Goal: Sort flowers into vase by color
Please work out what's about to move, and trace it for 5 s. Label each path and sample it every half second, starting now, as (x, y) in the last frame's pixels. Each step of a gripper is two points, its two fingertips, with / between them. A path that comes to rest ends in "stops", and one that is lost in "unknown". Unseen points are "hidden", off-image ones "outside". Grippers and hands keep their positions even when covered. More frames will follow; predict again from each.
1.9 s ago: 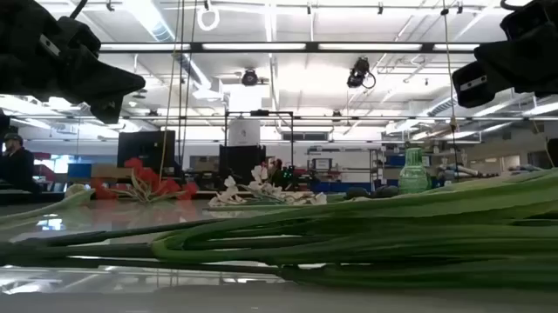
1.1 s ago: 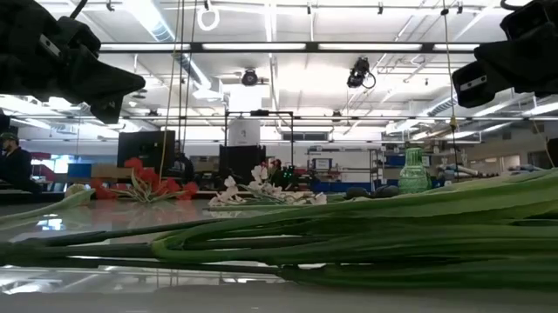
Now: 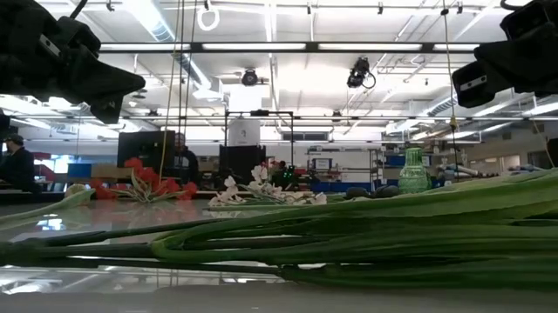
robot's left gripper: (143, 86)/(141, 83) (146, 84)/(145, 82) (149, 54)/(148, 51) (152, 57)/(151, 54) (156, 64)/(155, 61) (165, 68)/(166, 65) (169, 81)/(172, 70) (185, 85)/(189, 71) (191, 103)/(195, 90) (191, 102)/(195, 90) (196, 93)/(201, 80)
robot's right gripper: (479, 49)/(474, 52) (479, 49)/(474, 52) (455, 19)/(452, 22) (423, 71)/(422, 75) (394, 67)/(395, 69) (408, 98)/(414, 102) (438, 127)/(465, 134) (495, 139)/(527, 140) (540, 182)/outside (530, 210)/outside (500, 198)/(504, 199)

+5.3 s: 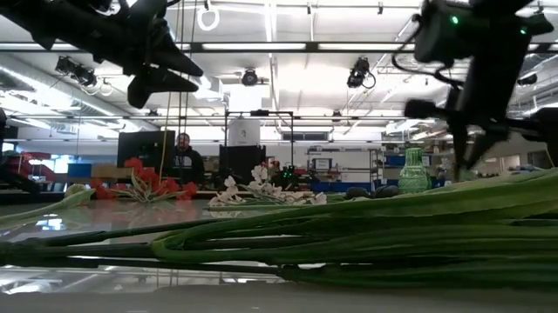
pink tulip: (464, 177) (379, 101) (325, 37) (315, 14) (315, 12) (314, 14) (315, 5) (315, 1) (314, 1) (315, 3) (316, 6)
robot's left gripper: (199, 88)/(203, 74) (217, 53)/(222, 35) (269, 25)/outside (306, 11)/outside (318, 7)/outside outside outside outside outside outside outside
robot's right gripper: (458, 174)/(459, 175) (371, 96)/(372, 96) (316, 3)/(317, 5) outside outside outside outside outside outside outside outside

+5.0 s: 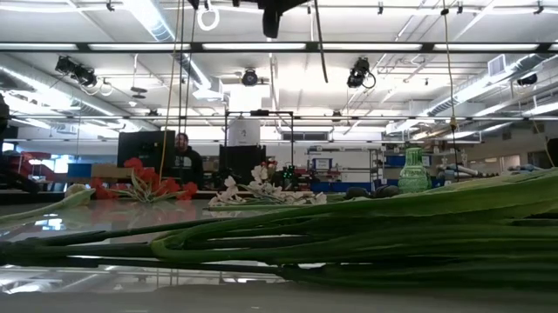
pink tulip: (316, 6) (316, 9) (316, 6) (317, 2) (324, 1) (330, 0) (361, 13) (395, 41) (403, 61) (404, 80) (406, 100)
robot's right gripper: outside outside outside outside outside outside outside (389, 28)/(391, 28) (397, 55)/(398, 55) (396, 78)/(397, 79) (402, 97)/(404, 97)

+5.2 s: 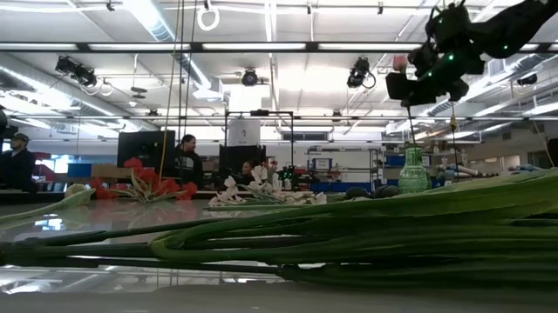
pink tulip: (407, 109) (403, 110) (399, 111) stops
white flower sprig: (263, 194) (263, 194) (263, 194) (263, 194) (263, 194) (263, 194) (263, 194) (263, 194) (256, 195) (253, 193) (272, 129)
green leafy flower stem: (283, 205) (283, 205) (283, 205) (283, 205) (283, 205) (283, 205) (283, 205) (283, 205) (283, 205) (285, 205) (354, 168)
robot's right gripper: (402, 106)/(405, 106) (401, 124)/(409, 125) (407, 109)/(420, 112) (400, 94)/(414, 100) (370, 72)/(381, 81) (314, 74)/(326, 86) (267, 111)/(284, 130) (263, 176)/(283, 187) (266, 194)/(283, 199) (284, 208)/(287, 209) (286, 124)/(286, 124)

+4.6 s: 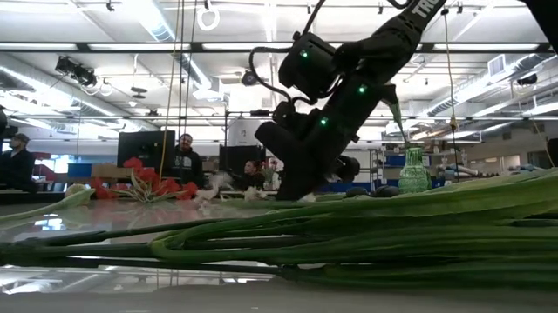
white flower sprig: (253, 193) (279, 106) (311, 22) (322, 7) (298, 26) (301, 0) hidden hidden (314, 0) (310, 0) (302, 0)
green leafy flower stem: (286, 204) (359, 165) (349, 175) (310, 202) stops
robot's right gripper: (284, 204)/(286, 204) (291, 99)/(291, 99) outside (329, 18)/(329, 18) (303, 25)/(303, 25) outside outside outside outside outside outside

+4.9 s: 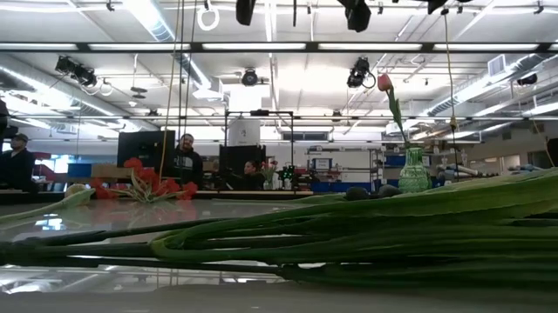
white flower sprig: (301, 0) (305, 0) (314, 0) (324, 0) (374, 28) (423, 57) (418, 77) (412, 98) (407, 114) stops
robot's left gripper: outside outside (308, 14)/(308, 14) (292, 11)/(295, 1) outside outside outside outside outside (221, 3)/outside (193, 31)/(195, 20)
robot's right gripper: outside outside outside outside (367, 38)/(368, 38) (420, 62)/(420, 62) (411, 87)/(412, 87) (401, 110)/(404, 110) (414, 118)/(426, 119) (429, 118)/(442, 122) (411, 104)/(426, 111)

